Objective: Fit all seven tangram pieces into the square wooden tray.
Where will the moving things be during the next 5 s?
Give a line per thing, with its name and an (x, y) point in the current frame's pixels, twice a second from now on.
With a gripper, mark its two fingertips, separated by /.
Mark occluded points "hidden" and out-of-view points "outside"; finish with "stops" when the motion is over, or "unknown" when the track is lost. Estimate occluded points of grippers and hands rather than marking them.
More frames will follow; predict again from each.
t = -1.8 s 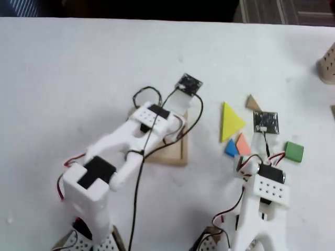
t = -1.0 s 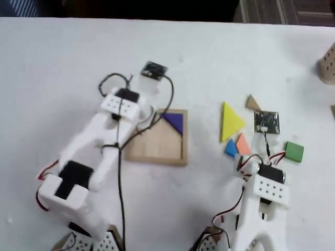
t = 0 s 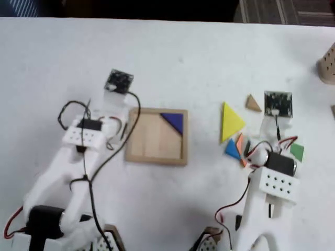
small blue triangle: (232, 149) (232, 149) (232, 149) (232, 149) (232, 149) (232, 149) (231, 149) (228, 150) (226, 150) (224, 150) (223, 150)
right gripper: (253, 158)/(264, 160) (248, 140)/(260, 142) (238, 140)/(252, 141) (236, 146)/(253, 149) (233, 148)/(250, 151) (235, 151)/(251, 151) (237, 154)/(252, 152) (235, 152)/(251, 149) (233, 151)/(250, 146) (230, 150)/(248, 144) (230, 150)/(248, 144)

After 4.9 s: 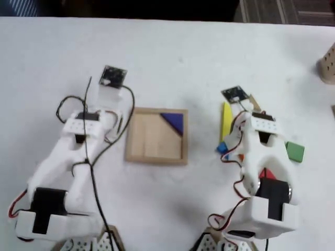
orange parallelogram: (243, 150) (242, 152) (241, 154) (242, 152) (236, 138) (192, 134) (169, 136) (162, 132) stops
left gripper: (108, 130)/(113, 131) (108, 130)/(113, 131) (108, 130)/(112, 131) (103, 129)/(107, 130) (96, 128)/(101, 129) (92, 128)/(96, 128) (90, 127)/(94, 127) (90, 127)/(94, 127) (90, 127)/(94, 127) (101, 127)/(105, 128) (137, 129)/(141, 132)
right gripper: (230, 150)/(248, 144) (231, 151)/(246, 145) (232, 152)/(244, 146) (234, 150)/(245, 144) (228, 137)/(239, 132) (184, 137)/(193, 129) (162, 141)/(171, 132) (156, 138)/(166, 129) (174, 130)/(185, 123) (208, 133)/(221, 130) (226, 148)/(240, 147)

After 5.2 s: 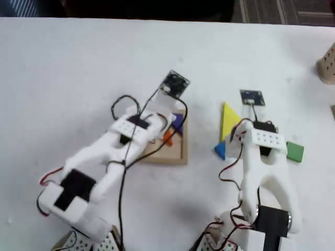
orange parallelogram: (161, 131) (162, 132) (162, 133) (162, 134) hidden hidden (162, 134) (161, 132) (161, 129) (161, 124) (158, 122)
left gripper: (154, 131)/(158, 133) (152, 132)/(156, 134) (150, 133)/(154, 135) (150, 134)/(153, 137) (154, 140)/(158, 143) (159, 145)/(162, 148) (156, 142)/(159, 144) (157, 146)/(161, 149) (156, 140)/(159, 143) (153, 131)/(157, 134) (149, 129)/(153, 131)

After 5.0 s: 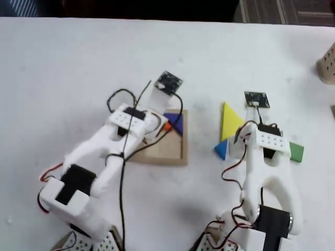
orange parallelogram: (158, 122) (157, 120) hidden hidden (154, 119) (154, 119) (154, 117) stops
left gripper: (149, 129)/(153, 131) (158, 139)/(161, 141) (155, 129)/(159, 132) (154, 129)/(158, 131) (144, 134)/(148, 136) (145, 132)/(149, 134) (151, 126)/(154, 128) (144, 128)/(148, 130) (129, 132)/(133, 134) (109, 134)/(113, 135) (98, 135)/(103, 136)
right gripper: (234, 156)/(247, 156) (234, 156)/(247, 156) (234, 156)/(247, 156) (234, 156)/(247, 156) (234, 156)/(247, 156) (234, 156)/(247, 156) (234, 156)/(247, 156) (234, 156)/(247, 156) (233, 152)/(247, 153) (232, 143)/(247, 144) (222, 139)/(239, 139)

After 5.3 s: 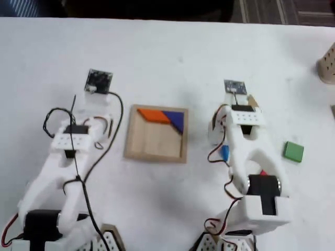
right gripper: (216, 143)/(233, 143) (215, 144)/(232, 144) (212, 148)/(231, 145) (212, 150)/(230, 146) (213, 153)/(231, 149) (214, 155)/(231, 152) (212, 155)/(230, 152) (211, 154)/(229, 152) (214, 152)/(230, 150) (219, 151)/(232, 150) (214, 146)/(226, 144)

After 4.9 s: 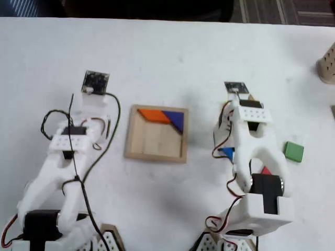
small blue triangle: (228, 153) (193, 138) hidden hidden hidden (158, 129) (158, 129) hidden hidden hidden (162, 124)
left gripper: (96, 136)/(100, 137) (86, 133)/(90, 133) (83, 132)/(87, 133) (83, 132)/(87, 133) (87, 136)/(91, 137) (98, 144)/(102, 145) (133, 154)/(137, 157) (153, 142)/(157, 145) (157, 133)/(161, 136) (153, 132)/(157, 135) (151, 128)/(155, 131)
right gripper: (221, 148)/(233, 146) (185, 139)/(196, 134) (158, 143)/(166, 135) (152, 134)/(161, 126) (175, 139)/(185, 132) (203, 148)/(215, 144) (238, 168)/(250, 168) (245, 176)/(257, 178) stops

